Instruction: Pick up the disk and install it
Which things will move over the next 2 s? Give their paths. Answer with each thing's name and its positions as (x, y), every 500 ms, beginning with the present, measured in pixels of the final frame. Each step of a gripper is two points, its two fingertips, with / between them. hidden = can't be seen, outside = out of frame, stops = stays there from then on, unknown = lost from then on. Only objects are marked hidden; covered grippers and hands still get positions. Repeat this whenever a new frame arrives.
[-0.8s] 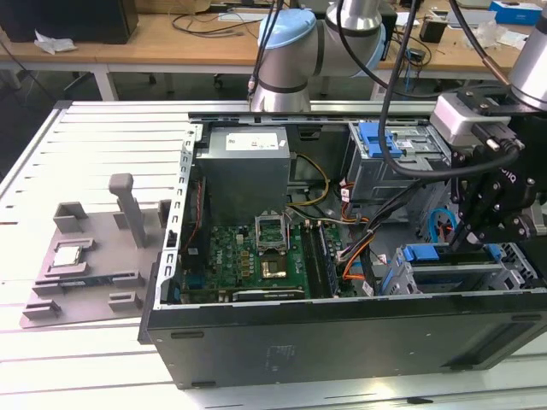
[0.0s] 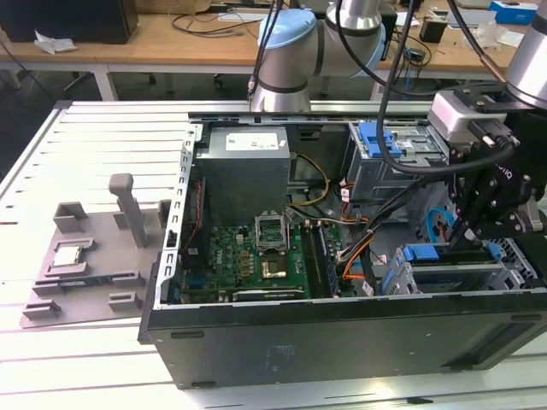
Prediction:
black robot gripper: (456, 250)/(452, 244) (454, 250)/(451, 244) (454, 251)/(450, 244) (456, 248)/(451, 241) (464, 229)/(459, 222)

